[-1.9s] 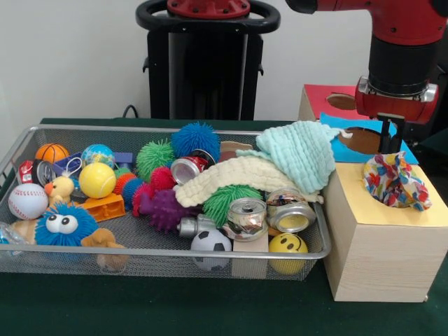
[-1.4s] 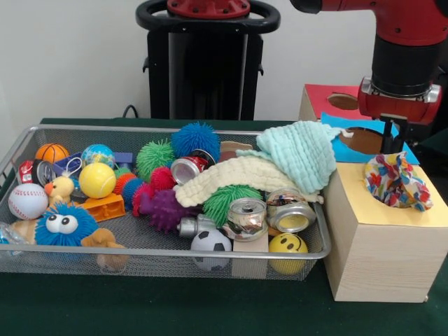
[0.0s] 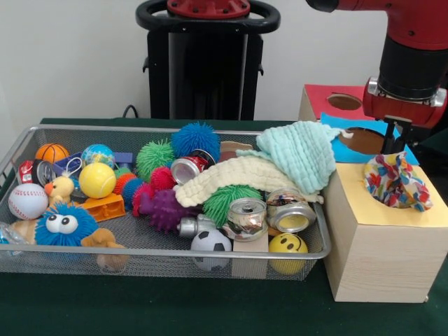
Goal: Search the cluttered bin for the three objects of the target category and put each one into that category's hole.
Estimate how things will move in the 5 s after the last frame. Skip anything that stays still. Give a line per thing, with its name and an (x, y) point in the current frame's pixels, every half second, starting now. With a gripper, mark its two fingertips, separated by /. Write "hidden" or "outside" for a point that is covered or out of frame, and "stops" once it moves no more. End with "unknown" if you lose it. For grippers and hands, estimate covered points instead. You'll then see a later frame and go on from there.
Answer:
gripper: (384, 156)/(384, 156) (385, 157)/(385, 157) (392, 164)/(392, 164) (398, 180)/(398, 180) (366, 188)/(366, 188) (345, 190)/(345, 190) (359, 177)/(359, 177) (378, 153)/(378, 153) (393, 143)/(393, 143) (387, 154)/(387, 154) (378, 163)/(378, 163)

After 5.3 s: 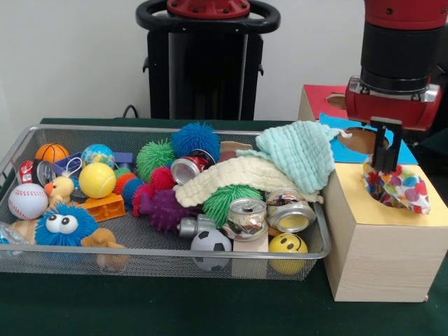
colorful polka-dot cloth: (395, 186) (393, 187) (392, 190) (392, 194) (389, 196) (387, 197) (386, 195) (386, 189) stops
gripper: (377, 169)/(377, 169) (375, 182)/(375, 182) (369, 200)/(369, 200) (368, 212)/(368, 212) (366, 215)/(366, 215) (363, 222)/(363, 222) (362, 215)/(362, 215) (359, 166)/(359, 166) (330, 130)/(330, 130) (343, 142)/(343, 142) (367, 116)/(367, 116)

